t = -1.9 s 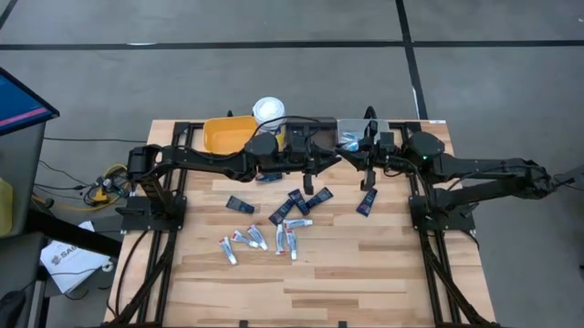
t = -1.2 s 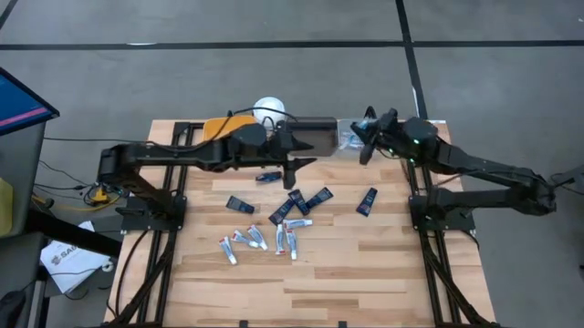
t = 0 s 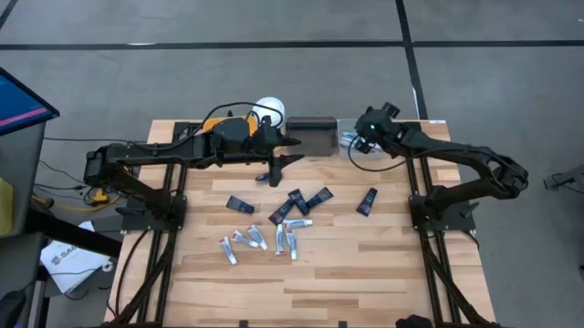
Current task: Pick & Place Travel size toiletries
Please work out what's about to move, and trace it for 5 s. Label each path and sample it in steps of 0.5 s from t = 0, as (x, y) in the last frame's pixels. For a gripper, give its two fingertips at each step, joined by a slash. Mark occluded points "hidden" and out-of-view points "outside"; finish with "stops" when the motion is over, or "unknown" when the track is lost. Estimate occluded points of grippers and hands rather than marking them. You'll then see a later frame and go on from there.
dark blue tube: (240, 205) (240, 205) (240, 205) (240, 205) (240, 205) (240, 205) (239, 204) (240, 192) (236, 149) hidden hidden
robot's left gripper: (300, 143)/(303, 156) (291, 158)/(293, 174) (261, 193)/(262, 208) (246, 202)/(246, 216) (243, 200)/(244, 214) (245, 201)/(245, 214) (245, 206)/(245, 215) (248, 199)/(249, 205) (241, 142)/(245, 147) (226, 127)/(231, 131) (226, 128)/(231, 131)
robot's right gripper: (364, 124)/(370, 116) (366, 120)/(379, 107) (374, 123)/(384, 108) (408, 157)/(405, 139) (404, 168)/(398, 150) (405, 166)/(398, 149) (405, 165)/(398, 148) stops

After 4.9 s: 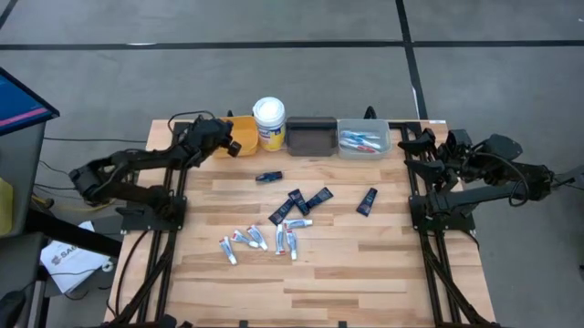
robot's left gripper: (226, 127)/(231, 130) (226, 128)/(233, 133) (225, 122)/(238, 131) (242, 122)/(253, 135) (274, 167)/(279, 183) (272, 165)/(277, 180) (280, 167)/(285, 181) (276, 170)/(279, 184) (275, 171)/(277, 179) (276, 173)/(278, 180) (280, 167)/(282, 174)

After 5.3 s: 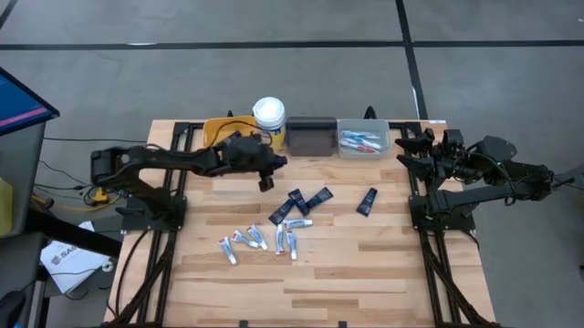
dark blue tube: (275, 162) (265, 143) (246, 126) (237, 112) (229, 112) hidden hidden hidden (240, 146) stops
robot's left gripper: (280, 158)/(282, 164) (269, 138)/(272, 145) (248, 119)/(253, 125) (238, 106)/(244, 111) (226, 100)/(232, 104) (233, 123)/(238, 128) (236, 131)/(241, 136) (233, 129)/(238, 134) (237, 127)/(246, 135) (270, 163)/(275, 176) (281, 190)/(286, 205)

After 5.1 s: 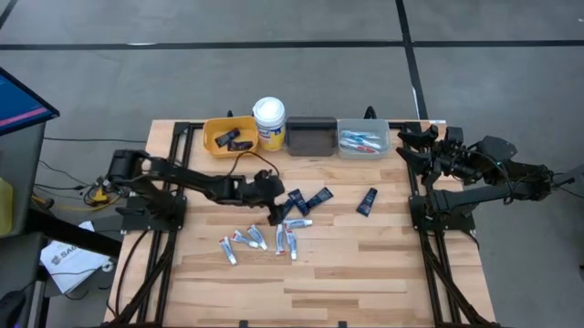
dark blue tube: (281, 212) (281, 212) (281, 211) (279, 201) (278, 177) (264, 152) (243, 134) hidden hidden hidden (217, 142)
robot's left gripper: (283, 189)/(290, 204) (283, 198)/(290, 212) (283, 201)/(286, 207) (282, 194)/(284, 198) (281, 172)/(284, 177) (269, 147)/(272, 151) (245, 128)/(249, 132) (222, 125)/(227, 127) (216, 123)/(221, 125) (223, 127)/(227, 130) (221, 128)/(227, 131)

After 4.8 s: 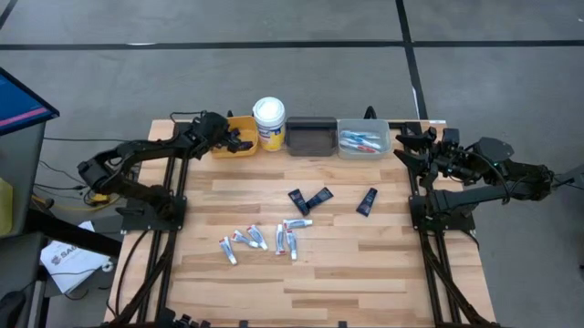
dark blue tube: (367, 202) (367, 202) (367, 202) (367, 202) (367, 202) (367, 202) (367, 202) (367, 202) (362, 198) (328, 169) (307, 147)
robot's left gripper: (222, 128)/(226, 131) (220, 127)/(230, 132) (225, 124)/(237, 132) (235, 112)/(247, 121) (249, 116)/(260, 128) (250, 118)/(261, 131) (250, 118)/(261, 131) (249, 117)/(260, 130) (249, 116)/(260, 129) (258, 126)/(266, 137) (275, 115)/(277, 125)
robot's right gripper: (394, 151)/(396, 138) (393, 153)/(395, 140) (393, 150)/(396, 138) (392, 149)/(395, 137) (375, 154)/(384, 143) (359, 177)/(374, 178) (358, 197)/(373, 197) (359, 198)/(373, 201) (360, 197)/(365, 198) (318, 169)/(322, 168) (300, 142)/(303, 138)

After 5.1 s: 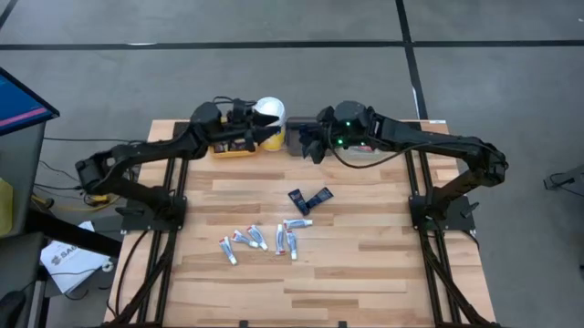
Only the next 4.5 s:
dark blue tube: (304, 143) (304, 144) (303, 145) (303, 146) (303, 147) (303, 148) (300, 147) (282, 139) (249, 129) hidden
robot's left gripper: (280, 119)/(281, 128) (295, 124)/(295, 136) (303, 126)/(301, 138) (304, 131)/(302, 143) (305, 134)/(303, 143) (304, 136)/(304, 141) (303, 135)/(302, 140) (294, 129)/(292, 134) (241, 108)/(246, 113) (235, 123)/(241, 126)
robot's right gripper: (300, 140)/(303, 137) (299, 142)/(302, 139) (298, 146)/(301, 142) (298, 146)/(300, 142) (298, 147)/(300, 142) (298, 147)/(300, 143) (297, 151)/(302, 141) (308, 156)/(314, 143) (319, 160)/(326, 146) (319, 159)/(325, 145)

